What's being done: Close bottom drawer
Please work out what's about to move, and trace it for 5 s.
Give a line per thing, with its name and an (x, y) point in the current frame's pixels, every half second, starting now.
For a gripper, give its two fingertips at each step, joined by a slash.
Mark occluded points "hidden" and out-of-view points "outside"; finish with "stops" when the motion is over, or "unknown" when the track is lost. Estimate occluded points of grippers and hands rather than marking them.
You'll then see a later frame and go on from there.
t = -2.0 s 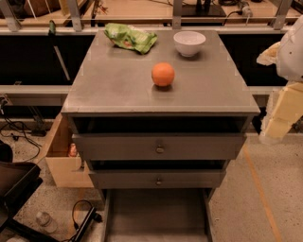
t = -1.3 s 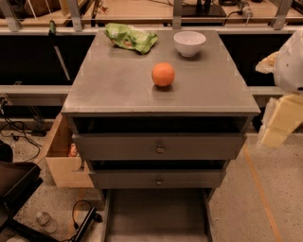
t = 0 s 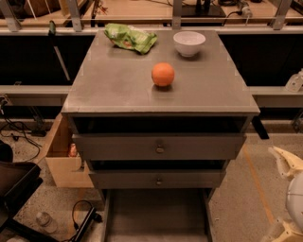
robot gripper with yellow fingers: (270, 149)/(261, 240) (262, 154)/(254, 240) (247, 179)/(242, 240) (237, 208)/(233, 240) (231, 229)/(227, 240) (232, 225)/(228, 240) (231, 227)/(227, 240) (210, 226)/(208, 240) outside outside outside

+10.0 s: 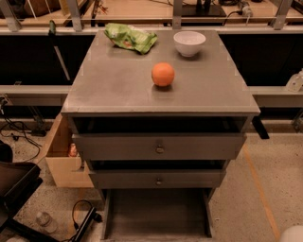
gray bottom drawer: (157, 216) (157, 212) (157, 210) (157, 209) (157, 208) (157, 208) (157, 208) (157, 208) (157, 206) stops
robot gripper with yellow fingers: outside (163, 240)/(162, 240) (162, 239)/(161, 240) (160, 236)/(159, 240) (160, 235)/(159, 240) (160, 235)/(159, 240) (160, 235)/(159, 240) (159, 234)/(159, 239) (159, 232)/(160, 236) (158, 229)/(159, 233) (158, 228)/(159, 235)

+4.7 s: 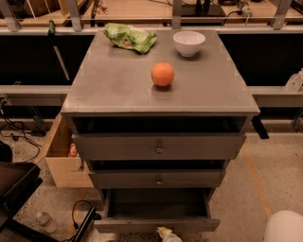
robot gripper with yellow fingers: (158, 228)/(159, 233) (158, 228)/(159, 236) (159, 228)/(159, 236) (164, 228)/(164, 234) (180, 226)/(179, 232) (191, 225)/(190, 230) (188, 224)/(187, 229) (186, 224)/(184, 229) (185, 223)/(183, 228) (182, 222)/(181, 227) (181, 221)/(180, 226)

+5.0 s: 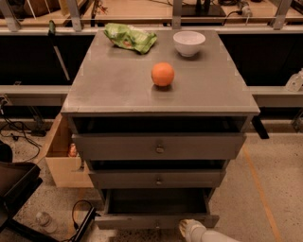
gray bottom drawer: (157, 200) (157, 200) (157, 200) (157, 199) (157, 198) (157, 197) stops
robot gripper with yellow fingers: (181, 221)/(180, 226) (181, 221)/(180, 226) (181, 221)/(180, 226) (181, 221)/(181, 237) (182, 218)/(180, 240) (182, 216)/(178, 238) (182, 222)/(180, 235) (183, 229)/(182, 234) outside (185, 232)/(184, 235) (180, 219)/(178, 223)

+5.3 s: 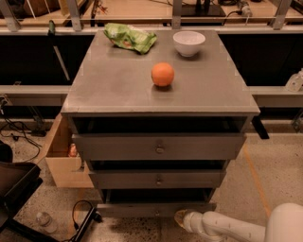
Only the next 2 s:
gray bottom drawer: (157, 192) (156, 188) (157, 185) stops
robot gripper with yellow fingers: (176, 214)/(175, 218) (170, 207)/(169, 211) (169, 203)/(168, 207) (170, 204)/(169, 207) (173, 206)/(172, 210)

